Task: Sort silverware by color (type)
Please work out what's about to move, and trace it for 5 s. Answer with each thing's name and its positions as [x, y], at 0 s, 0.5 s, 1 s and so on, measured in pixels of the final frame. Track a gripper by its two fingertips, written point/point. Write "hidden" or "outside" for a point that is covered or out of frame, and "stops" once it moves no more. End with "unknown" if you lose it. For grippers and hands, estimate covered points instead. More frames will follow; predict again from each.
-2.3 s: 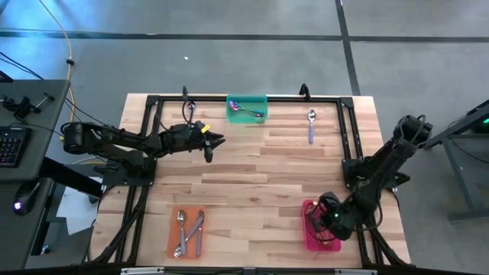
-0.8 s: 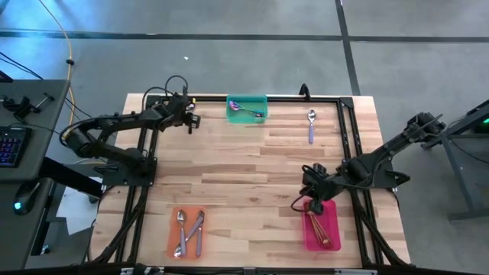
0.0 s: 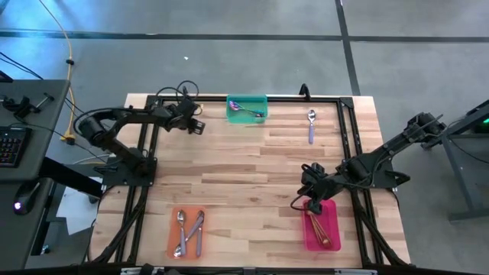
iridescent spoon: [191, 118] [194, 120] [208, 113] [237, 95] [246, 106] stops
silver spoon with lavender handle: [311, 126] [311, 126] [311, 126] [311, 126] [311, 126] [311, 126] [311, 126] [311, 126] [291, 133] [270, 141] [247, 151]
robot's left gripper: [188, 122]/[194, 124] [191, 128]/[192, 128] [197, 119]/[198, 119] [229, 99]/[229, 99] [239, 108]/[239, 108] [241, 108]/[241, 109] [232, 123]/[232, 123] [218, 132]/[218, 132] [218, 143]/[218, 143] [222, 154]/[222, 157] [241, 148]/[242, 155]
robot's right gripper: [298, 193]/[298, 193] [298, 193]/[298, 193] [298, 193]/[298, 193] [297, 191]/[297, 191] [297, 191]/[297, 191] [297, 160]/[299, 158] [309, 125]/[315, 123] [308, 128]/[313, 128] [301, 134]/[302, 133] [265, 144]/[266, 144] [247, 152]/[247, 152]

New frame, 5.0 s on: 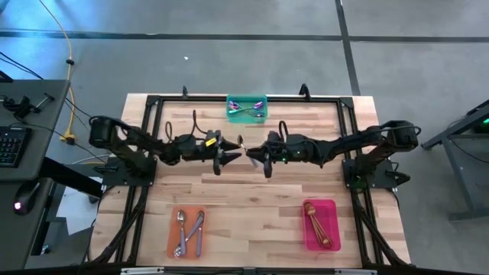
silver spoon with lavender handle: [247, 151] [246, 154] [241, 152] [222, 154] [201, 177] [189, 214] [184, 225] [181, 234] stops
robot's left gripper: [241, 148]/[242, 155] [251, 146]/[250, 152] [249, 151]/[249, 151] [234, 154]/[234, 154] [210, 181]/[210, 181] [197, 213]/[197, 213] [195, 227]/[195, 227] [186, 225]/[189, 228] [208, 190]/[208, 190] [213, 158]/[213, 158] [204, 147]/[204, 147]
robot's right gripper: [247, 152]/[247, 152] [247, 156]/[247, 156] [247, 160]/[248, 156] [256, 162]/[258, 158] [264, 162]/[264, 162] [264, 157]/[264, 157] [264, 158]/[264, 158] [264, 158]/[264, 158] [263, 153]/[263, 153] [273, 140]/[273, 140] [293, 139]/[293, 139]

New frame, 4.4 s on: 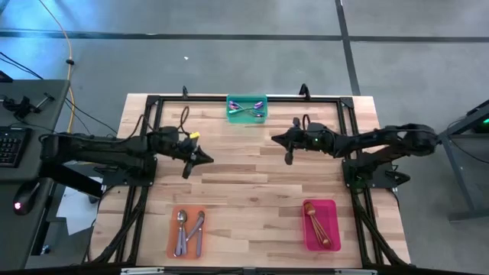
robot's left gripper: [214, 162]/[214, 162] [206, 149]/[206, 149] [196, 143]/[196, 143] [190, 142]/[190, 142] [188, 130]/[188, 130] stops
robot's right gripper: [270, 139]/[270, 139] [292, 140]/[292, 140] [301, 136]/[301, 136] [310, 134]/[310, 134] stops

